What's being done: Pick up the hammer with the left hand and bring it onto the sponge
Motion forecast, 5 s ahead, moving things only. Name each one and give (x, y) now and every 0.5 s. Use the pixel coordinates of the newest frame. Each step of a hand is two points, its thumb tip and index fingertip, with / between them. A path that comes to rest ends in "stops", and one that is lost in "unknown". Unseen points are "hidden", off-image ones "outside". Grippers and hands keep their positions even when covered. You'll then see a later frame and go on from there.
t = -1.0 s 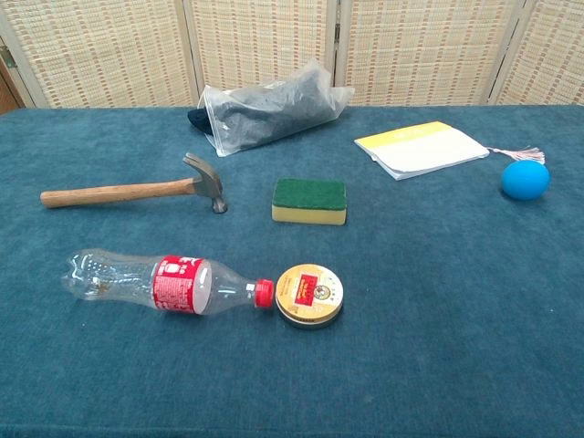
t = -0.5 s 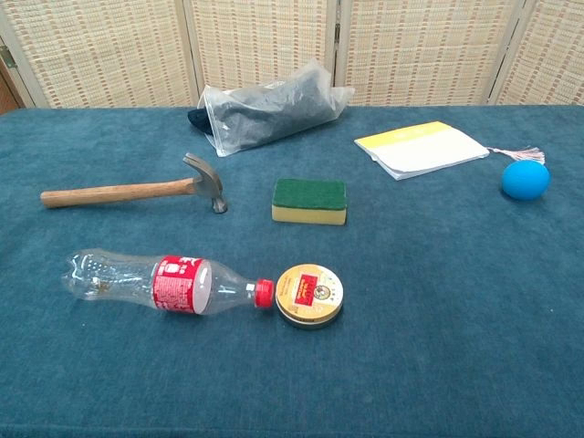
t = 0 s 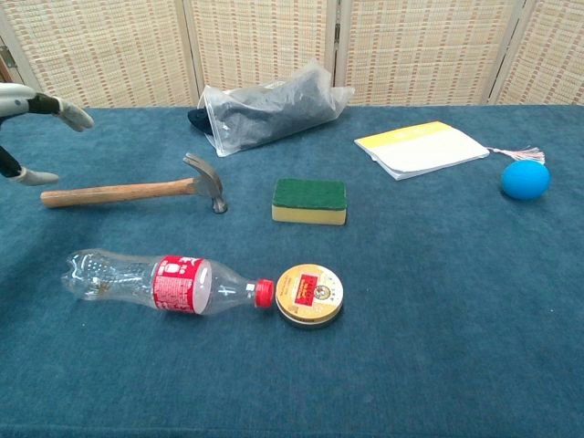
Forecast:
claw hammer with wooden handle: (142, 189) (142, 189) (142, 189) (142, 189) (141, 190) (154, 177) (186, 148) (222, 151) (230, 170) (213, 158) (180, 150)
five-fingered robot hand: (57, 179)/(91, 126) (111, 201)/(139, 161) (131, 206)/(149, 184) (139, 203)/(149, 183) (145, 199)/(155, 183) (166, 186)/(173, 167) (197, 159)/(204, 136) (230, 163)/(237, 139) (240, 183)/(248, 162) (223, 170)/(231, 148) (193, 161)/(199, 140)

